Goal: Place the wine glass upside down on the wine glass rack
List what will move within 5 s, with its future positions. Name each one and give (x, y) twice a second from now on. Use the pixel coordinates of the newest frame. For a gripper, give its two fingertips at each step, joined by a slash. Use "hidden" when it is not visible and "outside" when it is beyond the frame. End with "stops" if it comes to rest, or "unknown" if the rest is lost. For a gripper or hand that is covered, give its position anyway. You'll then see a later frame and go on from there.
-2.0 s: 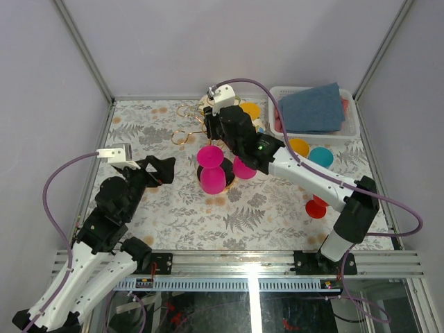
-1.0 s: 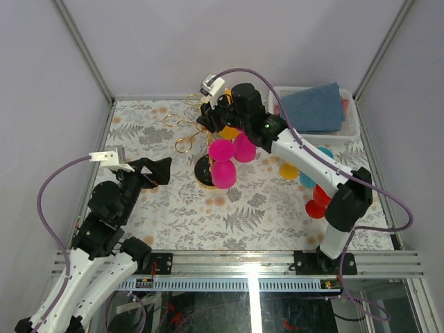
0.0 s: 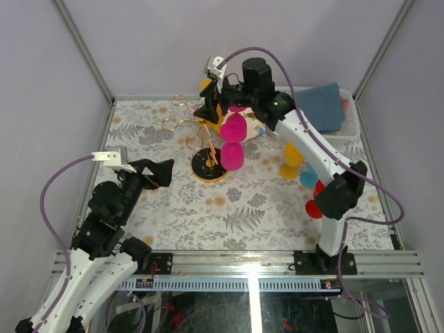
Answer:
yellow wine glass: (212, 105) (212, 105) (212, 105) (212, 105) hidden hidden (191, 100) (177, 107) stops
pink wine glass: (232, 147) (232, 147) (232, 147) (232, 147) (232, 147) (232, 143) (234, 131) (231, 124) (233, 123) stops
pink wine glass: (237, 119) (237, 119) (238, 118) (238, 118) (238, 118) (235, 115) (223, 106) (213, 102) stops
robot's right gripper: (194, 114)/(200, 96) (204, 98)/(222, 91) (196, 106)/(214, 100) (193, 113)/(207, 107) (196, 110)/(203, 107) (196, 110)/(203, 107) (192, 109)/(197, 104) (190, 116)/(192, 110) (189, 115)/(191, 108) (189, 111)/(193, 101) (192, 116)/(203, 97)

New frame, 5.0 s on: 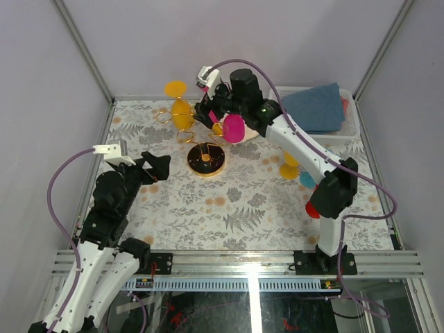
yellow wine glass: (294, 157) (294, 157) (294, 157) (294, 157) (294, 157) (294, 157) (294, 157) (294, 157) (293, 157) (290, 155) (285, 147)
blue wine glass: (316, 166) (316, 166) (316, 166) (316, 166) (316, 166) (316, 166) (316, 167) (320, 170) stops
robot's left gripper: (147, 158)/(170, 155) (145, 158)/(168, 155) (144, 158)/(167, 154) (145, 158)/(168, 154) (145, 158)/(168, 154) (145, 159)/(168, 154) (145, 159)/(168, 154) (145, 159)/(168, 154) (144, 159)/(167, 154) (141, 160)/(164, 154) (131, 159)/(155, 153)
robot's right gripper: (194, 117)/(205, 97) (218, 117)/(237, 97) (252, 146)/(275, 138) (264, 166)/(290, 159) (278, 146)/(305, 142) (288, 136)/(313, 137) (284, 140)/(308, 142) (283, 150)/(306, 152) (281, 156)/(305, 157) (280, 157)/(301, 157) (276, 146)/(296, 144)

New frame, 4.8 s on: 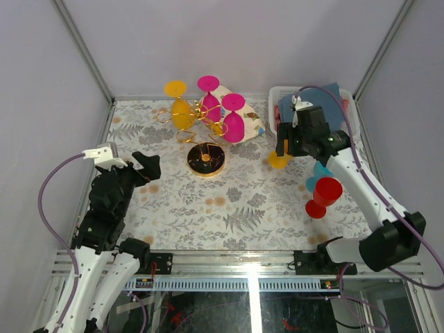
yellow wine glass: (287, 149) (281, 141) (278, 127) (274, 118) (267, 117) (263, 121) (262, 124) (253, 137) (233, 167) (228, 182) (228, 190)
robot's left gripper: (135, 162)/(158, 155) (128, 145)/(154, 140) (135, 132)/(160, 130) (156, 122)/(181, 123) (210, 129)/(232, 137) (221, 121)/(235, 125) (229, 121)/(229, 121) (217, 125)/(217, 125) (203, 151)/(203, 151) (204, 167)/(204, 167) (204, 167)/(204, 167)
robot's right gripper: (277, 150)/(298, 149) (275, 143)/(295, 140) (274, 134)/(293, 130) (271, 127)/(287, 122) (267, 128)/(281, 120) (265, 131)/(276, 123) (264, 135)/(276, 125) (272, 144)/(288, 129) (285, 149)/(306, 135) (269, 157)/(286, 141) (252, 164)/(265, 149)

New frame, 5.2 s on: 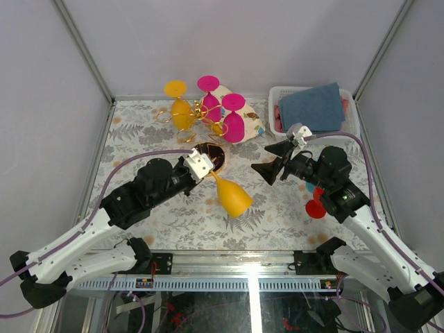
yellow wine glass: (229, 192) (222, 197) (218, 205) (219, 209) (216, 211) (212, 210) (217, 200) (219, 202) (225, 195) (228, 196) (226, 199)
robot's left gripper: (207, 169)/(207, 169) (204, 174)/(204, 174) (205, 180)/(205, 180) (210, 184)/(210, 184) (211, 186)/(211, 186) (206, 175)/(210, 200) (201, 171)/(214, 195) (206, 170)/(223, 192) (210, 172)/(228, 191) (214, 174)/(234, 190) (212, 172)/(233, 186)
robot's right gripper: (252, 165)/(264, 148) (247, 167)/(257, 146) (230, 184)/(233, 160) (219, 184)/(219, 169) (216, 182)/(216, 180) (222, 178)/(222, 178) (237, 178)/(237, 178) (238, 176)/(238, 176) (246, 170)/(246, 170) (249, 172)/(249, 172) (246, 174)/(246, 174)

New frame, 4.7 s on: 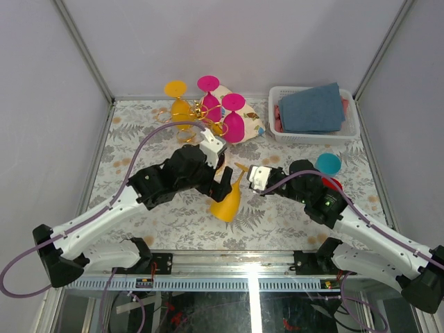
yellow wine glass: (229, 197) (223, 202) (217, 200) (216, 199) (213, 198) (212, 198) (210, 196) (205, 195) (197, 190) (196, 183) (202, 174)
robot's left gripper: (211, 174)/(232, 188) (217, 174)/(236, 188) (226, 178)/(236, 187) (231, 182)/(233, 184) (230, 180)/(231, 180) (228, 180)/(228, 180) (226, 179)/(226, 179) (217, 177)/(218, 178) (206, 171)/(206, 172) (197, 163)/(197, 163) (205, 157)/(206, 157)
robot's right gripper: (248, 172)/(248, 172) (243, 175)/(243, 175) (237, 175)/(237, 175) (237, 174)/(237, 174) (236, 175)/(237, 174) (234, 179)/(238, 168) (235, 186)/(242, 167) (236, 191)/(243, 171) stops

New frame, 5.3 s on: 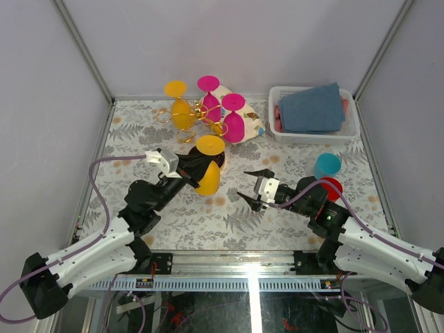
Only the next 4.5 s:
yellow wine glass: (209, 166) (210, 163) (212, 160) (213, 158) (210, 155) (209, 154) (210, 153) (212, 151) (212, 147) (211, 142)
robot's left gripper: (213, 153)/(214, 153) (213, 151)/(214, 151) (216, 148)/(216, 149) (216, 147)/(216, 147) (213, 145)/(213, 146) (211, 142)/(211, 143) (212, 142)/(212, 142) (214, 139)/(215, 139) (211, 132)/(211, 133) (211, 128)/(211, 128)
robot's right gripper: (237, 192)/(244, 173) (237, 196)/(243, 177) (237, 199)/(243, 179) (238, 198)/(244, 178) (237, 199)/(243, 180) stops

